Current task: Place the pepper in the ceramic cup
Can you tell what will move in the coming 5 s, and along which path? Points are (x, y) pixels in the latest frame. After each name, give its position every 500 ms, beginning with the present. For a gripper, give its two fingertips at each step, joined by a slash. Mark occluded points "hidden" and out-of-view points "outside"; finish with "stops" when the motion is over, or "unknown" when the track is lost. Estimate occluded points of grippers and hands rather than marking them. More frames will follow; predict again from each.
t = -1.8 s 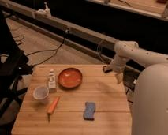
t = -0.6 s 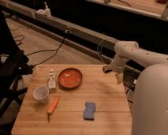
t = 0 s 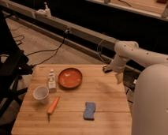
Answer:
robot's right gripper: (118, 84)/(106, 72) (118, 84)/(106, 72) (111, 85)/(98, 74) (96, 86)/(83, 76) (88, 90)/(73, 80) (87, 91)/(72, 82) (80, 96)/(64, 88) (73, 102)/(56, 96) (70, 104)/(52, 99) (68, 106)/(51, 101) (66, 110)/(49, 105)

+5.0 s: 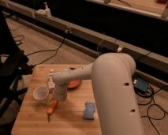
orange carrot-shaped pepper: (53, 106) (55, 108) (54, 105) (53, 91) (51, 89) (48, 86) (46, 84) (40, 87) (39, 88) (38, 89) (40, 91)
robot's right gripper: (66, 110)/(49, 105) (60, 112)/(51, 109) (55, 107)/(54, 107) (54, 92)/(53, 91) (47, 82)/(46, 82) (49, 82)/(48, 81) (46, 85)/(45, 84) (41, 89)/(40, 89) (42, 95)/(32, 91) (46, 95)/(29, 88) (47, 96)/(31, 88)

